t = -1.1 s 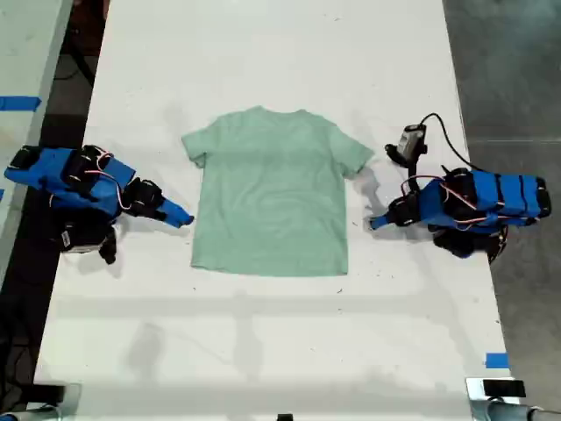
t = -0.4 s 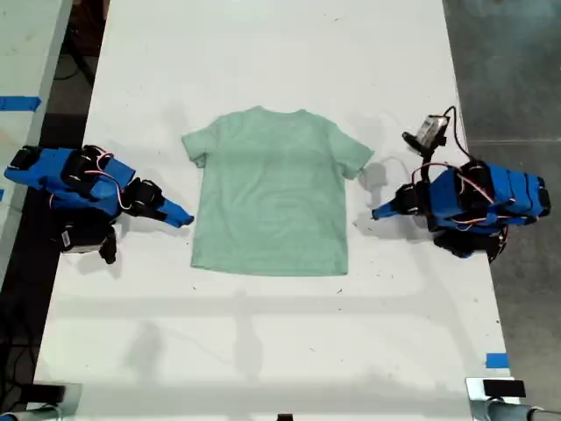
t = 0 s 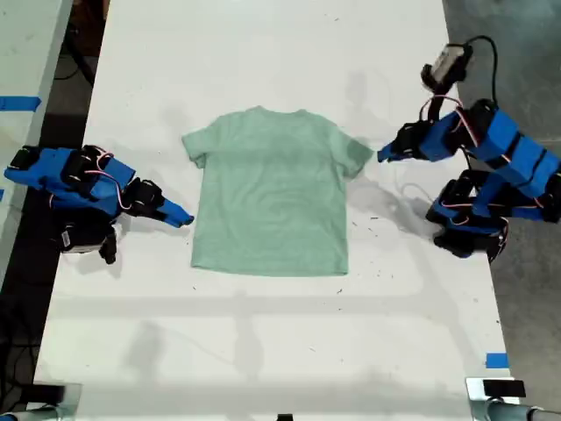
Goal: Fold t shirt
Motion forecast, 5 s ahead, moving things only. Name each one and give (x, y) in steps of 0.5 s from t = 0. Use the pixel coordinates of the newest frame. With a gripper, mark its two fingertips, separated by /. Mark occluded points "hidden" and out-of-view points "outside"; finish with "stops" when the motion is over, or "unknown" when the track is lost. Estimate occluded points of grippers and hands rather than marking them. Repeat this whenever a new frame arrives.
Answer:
robot's right gripper: (386, 159)/(381, 158) (378, 145)/(363, 143) (374, 147)/(372, 147) (354, 131)/(353, 131) (301, 156)/(299, 156) (295, 179)/(279, 183) (332, 156)/(315, 159) (376, 199)/(375, 199) (377, 212)/(376, 212) stops

